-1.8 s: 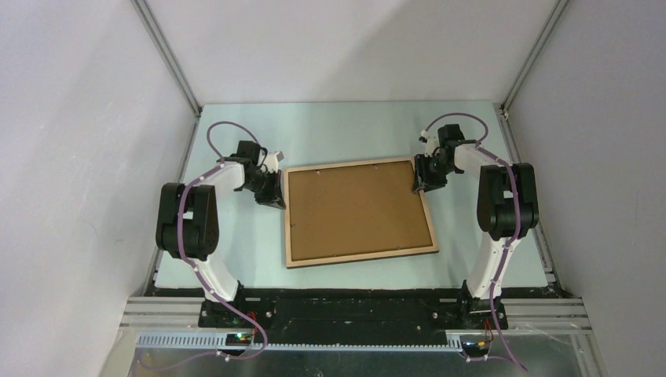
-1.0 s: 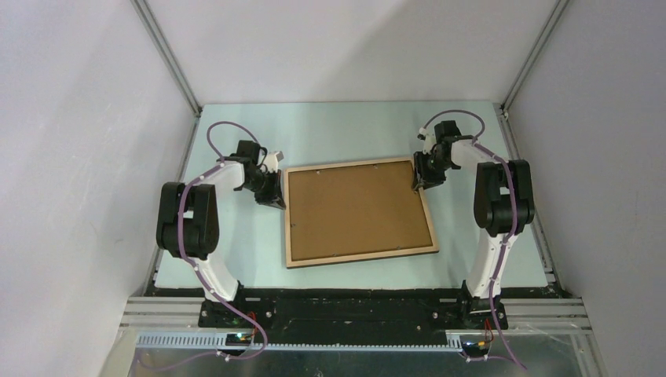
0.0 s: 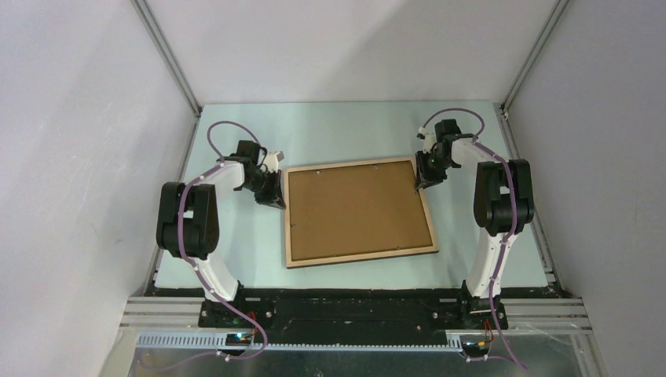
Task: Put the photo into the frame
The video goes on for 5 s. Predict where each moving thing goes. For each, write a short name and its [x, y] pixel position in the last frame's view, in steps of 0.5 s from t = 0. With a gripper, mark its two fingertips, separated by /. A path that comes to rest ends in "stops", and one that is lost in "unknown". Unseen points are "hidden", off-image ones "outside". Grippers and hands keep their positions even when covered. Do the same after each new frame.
robot's left gripper: [285, 208]/[285, 208] [285, 208]/[285, 208] [285, 208]/[285, 208] [286, 208]/[286, 208] [286, 209]/[286, 209] [286, 208]/[286, 208] [284, 193]/[284, 193] [272, 190]/[287, 190] [257, 185]/[278, 188] [259, 188]/[280, 194] [260, 187]/[280, 193]
robot's right gripper: [416, 188]/[421, 188] [417, 188]/[421, 187] [417, 188]/[422, 187] [418, 190]/[422, 187] [419, 191]/[425, 188] [420, 180]/[433, 177] [401, 210]/[415, 194] [405, 219]/[424, 197] [401, 232]/[418, 210] [393, 261]/[401, 238] [391, 263]/[396, 242]

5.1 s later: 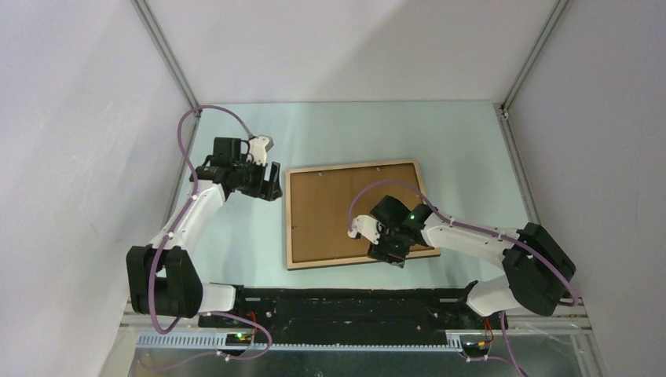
picture frame with photo: [357, 211] [357, 211] [359, 210] [358, 193] [356, 188] [356, 186] [355, 186] [351, 186] [347, 190] stops
robot's left gripper: [260, 187]/[280, 193] [260, 187]/[281, 193] [263, 192]/[284, 202] [286, 188]/[303, 217] [317, 194]/[323, 227] [325, 199]/[326, 216] [327, 197]/[328, 206] [325, 196]/[325, 203] [320, 190]/[320, 197] [312, 190]/[312, 197] [311, 189]/[311, 196]
robot's right gripper: [391, 263]/[395, 244] [392, 262]/[394, 250] [391, 258]/[392, 255] [381, 233]/[382, 230] [380, 214]/[381, 211] [382, 211]/[383, 209] [384, 208]/[386, 203] [398, 214]/[408, 188] [396, 217]/[405, 185] [397, 206]/[407, 173] [393, 207]/[401, 176]

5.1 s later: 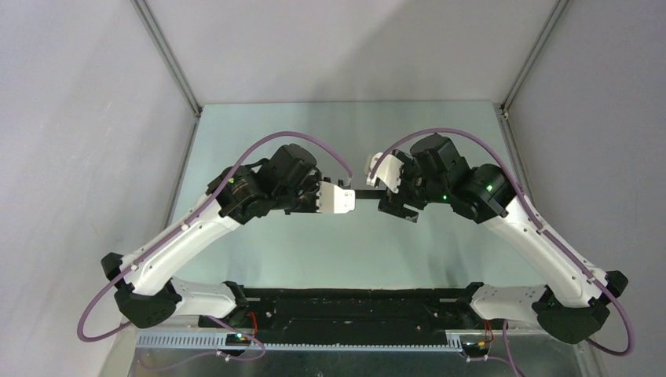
picture frame with photo: [347, 194] [347, 193] [346, 192] [344, 189] [342, 187] [341, 187] [336, 188] [330, 171] [327, 176] [324, 182] [330, 187]
robot's left gripper: [311, 189]/[311, 196] [311, 189]/[311, 196] [317, 177]/[318, 194] [330, 167]/[331, 194] [341, 172]/[341, 189] [342, 182]/[342, 189] [344, 169]/[346, 175] [325, 140]/[330, 142] [298, 149]/[302, 147] [291, 165]/[294, 162] [294, 175]/[297, 172]
robot's right gripper: [392, 207]/[399, 176] [392, 199]/[394, 188] [393, 199]/[394, 191] [397, 198]/[398, 190] [400, 196]/[401, 188] [400, 194]/[403, 181] [410, 168]/[433, 138] [422, 159]/[451, 138] [410, 171]/[436, 155] [407, 171]/[428, 166] [389, 183]/[406, 188]

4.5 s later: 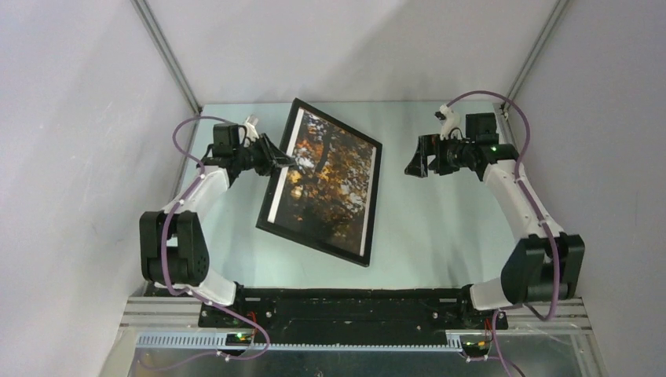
picture frame with photo: [324, 182] [331, 187] [338, 192] stops
robot's left gripper: [291, 165]/[294, 163] [294, 176]/[297, 173] [298, 193]/[304, 187] [299, 198]/[313, 184] [296, 197]/[313, 183] [291, 196]/[309, 183] [279, 199]/[300, 187] [246, 183]/[267, 168] [219, 173]/[241, 156] [190, 172]/[217, 155] [203, 178]/[234, 172]
robot's right gripper: [406, 171]/[427, 167] [388, 184]/[405, 190] [378, 186]/[392, 193] [382, 185]/[396, 193] [388, 185]/[403, 191] [389, 185]/[404, 192] [389, 185]/[404, 192] [399, 173]/[418, 176] [423, 160]/[448, 159] [446, 160]/[477, 158] [467, 174]/[498, 177]

